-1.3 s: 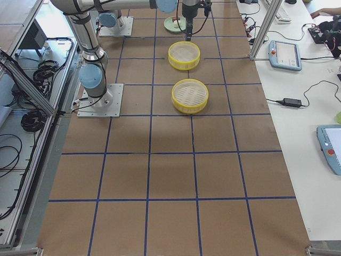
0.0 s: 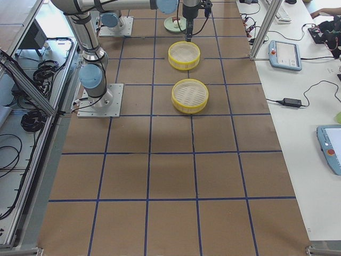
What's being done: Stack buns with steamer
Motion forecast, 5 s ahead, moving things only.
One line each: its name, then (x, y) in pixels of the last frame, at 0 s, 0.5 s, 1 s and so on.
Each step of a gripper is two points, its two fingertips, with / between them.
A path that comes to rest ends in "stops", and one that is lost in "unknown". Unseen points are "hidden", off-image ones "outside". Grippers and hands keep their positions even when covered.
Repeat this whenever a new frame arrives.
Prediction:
yellow steamer basket: (190, 96) (190, 96) (190, 96) (190, 96) (190, 96) (189, 95) (189, 94) (187, 83) (186, 82) (186, 81) (188, 70)
white bun: (176, 23) hidden hidden (176, 23) (176, 23) (178, 21) (179, 20) (183, 22) hidden hidden hidden
left gripper: outside outside (178, 15)/(178, 14) (176, 21)/(176, 19) (176, 23)/(176, 21) (177, 21)/(177, 20) (178, 20)/(178, 19) (183, 22)/(183, 21) (184, 31)/(184, 29) (183, 38)/(183, 36) outside
right gripper: (189, 42)/(189, 40) (192, 60)/(193, 58) (196, 79)/(197, 76) (195, 98)/(197, 94) (194, 106)/(196, 102) (194, 107)/(195, 104) (193, 107)/(194, 105) (192, 97)/(193, 95) (191, 97)/(192, 94) (191, 95)/(192, 93) (191, 83)/(192, 81)

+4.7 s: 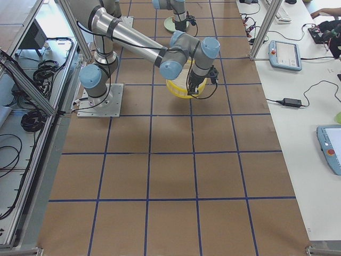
yellow steamer basket: (186, 81) (188, 65) (191, 49) (189, 46) (186, 48) stops
brown bun: (175, 19) hidden hidden hidden hidden hidden hidden hidden hidden hidden (182, 51)
left gripper: (182, 41)/(182, 38) outside outside outside (177, 18)/(177, 16) (177, 18)/(177, 17) (176, 19)/(176, 18) outside outside outside outside
right gripper: (191, 95)/(192, 93) (192, 78)/(192, 76) (192, 61)/(192, 58) (190, 57)/(190, 55) (187, 59)/(188, 57) (186, 59)/(187, 57) (185, 58)/(186, 56) (185, 53)/(185, 51) (184, 47)/(184, 45) (183, 43)/(184, 41) (184, 43)/(185, 41)

